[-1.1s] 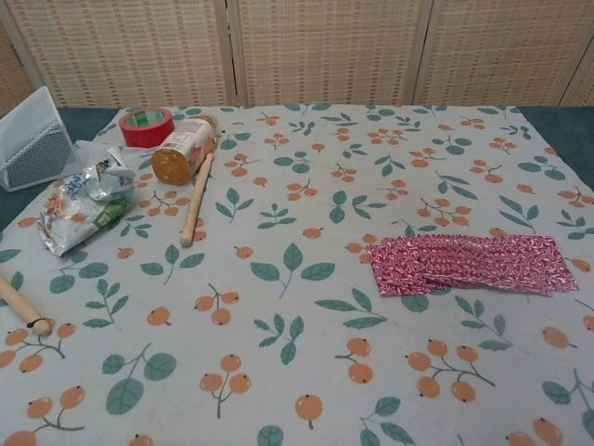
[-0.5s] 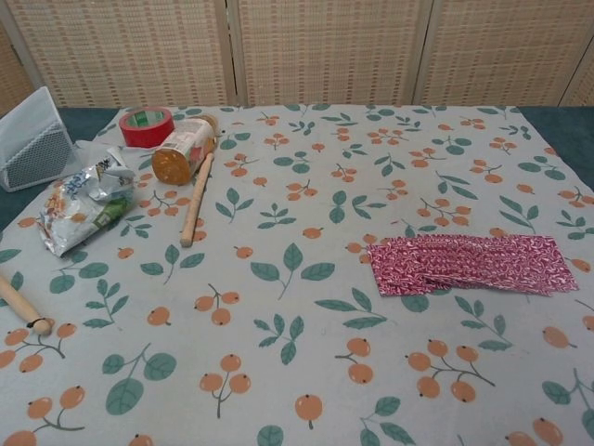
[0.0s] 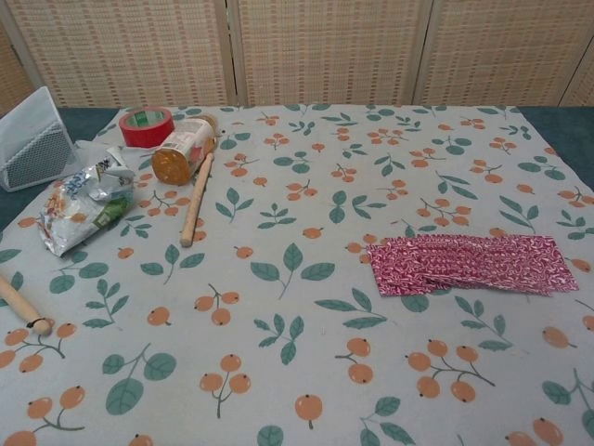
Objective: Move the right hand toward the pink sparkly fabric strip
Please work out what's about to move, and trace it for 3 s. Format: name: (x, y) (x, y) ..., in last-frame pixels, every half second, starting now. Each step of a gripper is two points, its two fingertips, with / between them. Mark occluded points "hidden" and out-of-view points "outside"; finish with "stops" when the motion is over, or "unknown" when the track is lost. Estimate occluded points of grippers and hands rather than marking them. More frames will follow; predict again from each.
pink patterned playing card: (542, 264) (542, 264) (561, 246) (592, 235) stops
pink patterned playing card: (534, 265) (534, 265) (534, 265) (534, 265) (535, 264) (549, 264) (592, 283)
orange-tipped gripper: outside (536, 256)/(538, 257) (550, 239)/(553, 241) (577, 216)/(580, 218) (538, 255)/(541, 258) (537, 257)/(540, 259) outside

